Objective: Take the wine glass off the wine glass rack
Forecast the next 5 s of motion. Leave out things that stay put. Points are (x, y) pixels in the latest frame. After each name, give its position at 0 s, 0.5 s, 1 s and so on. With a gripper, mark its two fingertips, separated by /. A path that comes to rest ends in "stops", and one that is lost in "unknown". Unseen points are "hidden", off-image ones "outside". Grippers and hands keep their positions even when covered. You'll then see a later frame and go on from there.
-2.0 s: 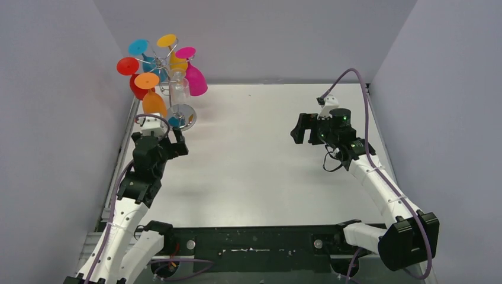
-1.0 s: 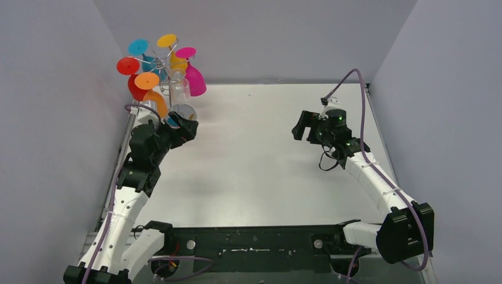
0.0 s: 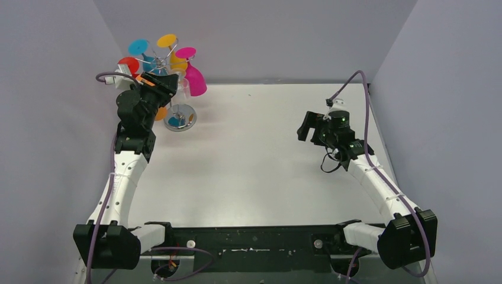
robot's left gripper: (168, 81)/(175, 74) (168, 79)/(175, 72) (166, 81)/(170, 76) (167, 79)/(171, 74) (169, 78)/(173, 73) (167, 78)/(171, 73) (166, 71)/(170, 67) (169, 72)/(174, 67) (165, 72)/(173, 67) (172, 70)/(181, 67) (174, 70)/(180, 69)

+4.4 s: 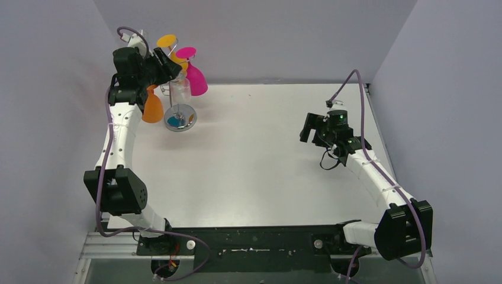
robot's right gripper: (302, 134)/(325, 139) (301, 134)/(324, 139) (301, 135)/(324, 140) (301, 136)/(324, 140) (301, 136)/(324, 141) (301, 136)/(324, 141) (301, 137)/(324, 141) (301, 137)/(324, 141) (299, 137)/(321, 141) (257, 107)/(271, 110) (202, 81)/(211, 85)

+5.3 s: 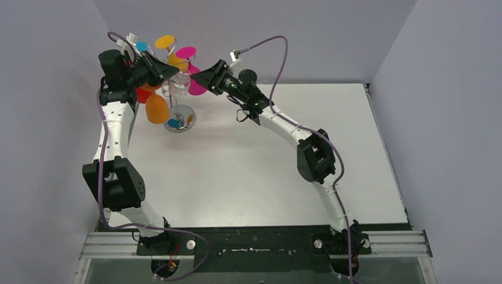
orange wine glass: (155, 102) (155, 102) (154, 102) (152, 102) (156, 101) (150, 98) (147, 98) (149, 100) (152, 101) (149, 102) (144, 100)
robot's left gripper: (178, 69)/(179, 69) (179, 70)/(180, 69) (180, 70)/(180, 70) (180, 72)/(182, 71) (182, 72)/(182, 71) (179, 70)/(179, 70) (176, 68)/(176, 67) (175, 71)/(175, 70) (175, 72)/(175, 72) (171, 73)/(172, 72) (168, 73)/(168, 73)

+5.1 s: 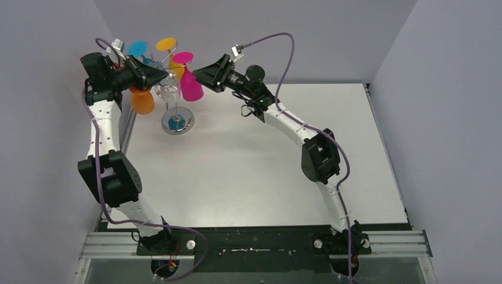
robot's left gripper: (167, 73)/(167, 72) (167, 73)/(167, 72) (166, 74)/(166, 74) (171, 75)/(172, 74) (169, 74)/(172, 70) (167, 67)/(174, 61) (136, 77)/(149, 69) (138, 104)/(145, 94) (137, 93)/(141, 84) stops
robot's right gripper: (193, 73)/(196, 78) (194, 75)/(197, 80) (195, 74)/(198, 80) (194, 75)/(198, 80) (195, 77)/(198, 82) (195, 78)/(198, 83) (201, 84)/(205, 90) (214, 78)/(217, 83) (217, 79)/(220, 84) stops

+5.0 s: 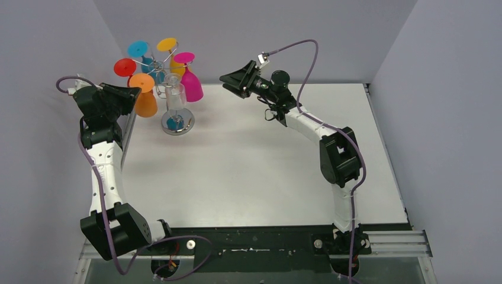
orange wine glass: (144, 96) (142, 94) (141, 94) (139, 98) (135, 96) (139, 92) (142, 88) (146, 88) (149, 93) (152, 102) (201, 126)
robot's left gripper: (138, 89)/(138, 88) (138, 86)/(139, 85) (136, 83)/(136, 82) (135, 88)/(135, 87) (128, 86)/(128, 85) (129, 79)/(129, 78) (140, 78)/(140, 77) (142, 80)/(142, 80) (148, 89)/(148, 88) (148, 98)/(148, 98) (192, 127)/(192, 127)
robot's right gripper: (220, 79)/(223, 85) (220, 79)/(223, 85) (221, 79)/(224, 85) (221, 78)/(224, 85) (222, 78)/(225, 84) (223, 78)/(226, 84) (224, 79)/(227, 86) (227, 82)/(230, 89) (228, 87)/(232, 92) (227, 103)/(232, 108) (233, 120)/(238, 120)

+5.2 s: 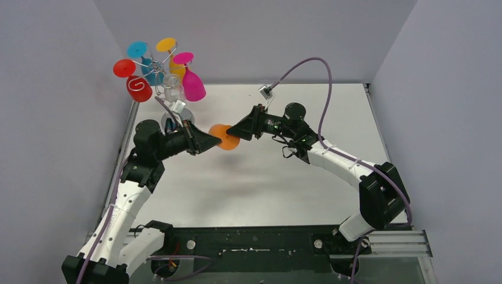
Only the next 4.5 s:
orange wine glass: (224, 137) (226, 136) (225, 137) (225, 139) (224, 139) (224, 139) (228, 142) (241, 149) (244, 153) (247, 156)
robot's left gripper: (219, 138)/(220, 138) (222, 140)/(223, 140) (224, 139)/(226, 139) (227, 145)/(229, 146) (230, 148)/(230, 148) (227, 156)/(228, 157) (235, 169)/(236, 170) (239, 181)/(239, 182) (239, 184)/(239, 185) (239, 187)/(239, 188)
robot's right gripper: (227, 130)/(233, 127) (231, 139)/(234, 134) (236, 134)/(236, 133) (232, 137)/(232, 136) (230, 139)/(230, 138) (252, 122)/(256, 120) (262, 120)/(269, 119) (251, 124)/(257, 112) (244, 140)/(246, 133) (245, 141)/(245, 138)

